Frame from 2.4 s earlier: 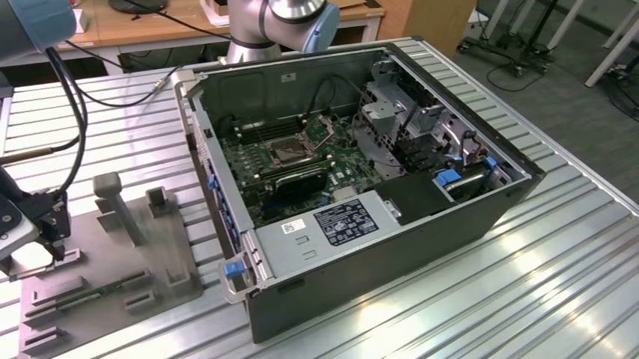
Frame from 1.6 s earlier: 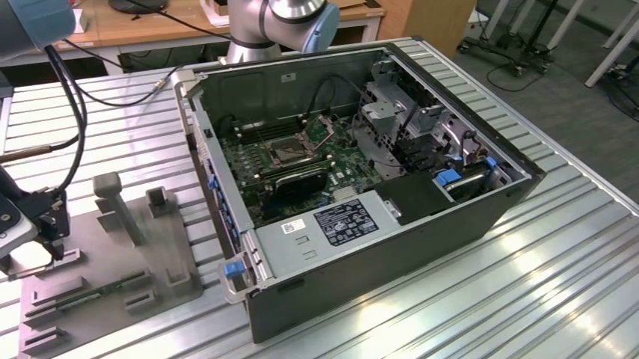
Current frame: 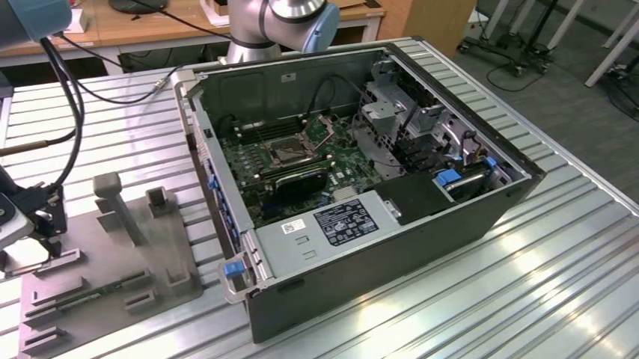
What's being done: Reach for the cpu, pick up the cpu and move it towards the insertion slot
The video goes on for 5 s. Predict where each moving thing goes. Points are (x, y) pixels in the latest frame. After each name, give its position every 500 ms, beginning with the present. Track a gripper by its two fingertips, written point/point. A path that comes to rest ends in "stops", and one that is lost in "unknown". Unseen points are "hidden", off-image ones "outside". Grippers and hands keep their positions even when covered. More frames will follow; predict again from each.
silver CPU chip: (25, 252) (24, 251) (23, 250) (22, 250) (21, 249) (20, 248) (19, 247) (18, 246) stops

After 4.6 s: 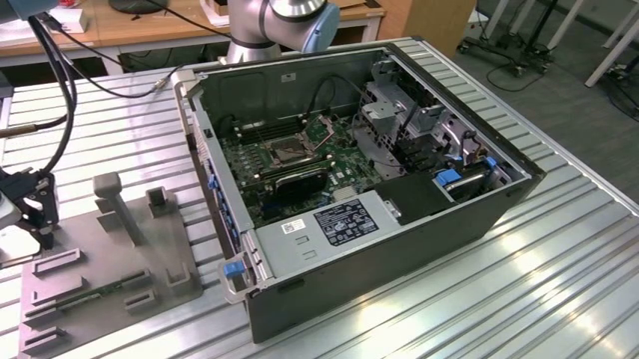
silver CPU chip: (16, 244) (15, 243) (14, 241) (13, 240) (12, 239) (11, 239) (11, 238) (10, 237) (9, 237) stops

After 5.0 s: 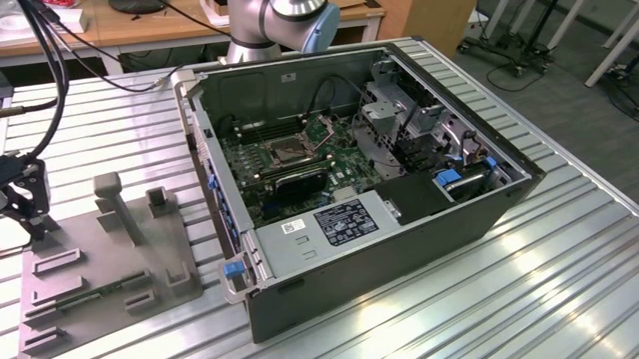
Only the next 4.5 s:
silver CPU chip: (6, 233) (5, 233) (4, 232) (3, 230) (2, 228) (2, 226) (1, 224) (1, 222) (1, 219) (1, 216)
gripper: (139, 248)/(101, 254) (138, 247)/(101, 253) (138, 247)/(101, 253) (138, 247)/(100, 252) (136, 243)/(98, 249) (135, 241)/(96, 247) (134, 239)/(95, 244) (133, 236)/(93, 242) stops

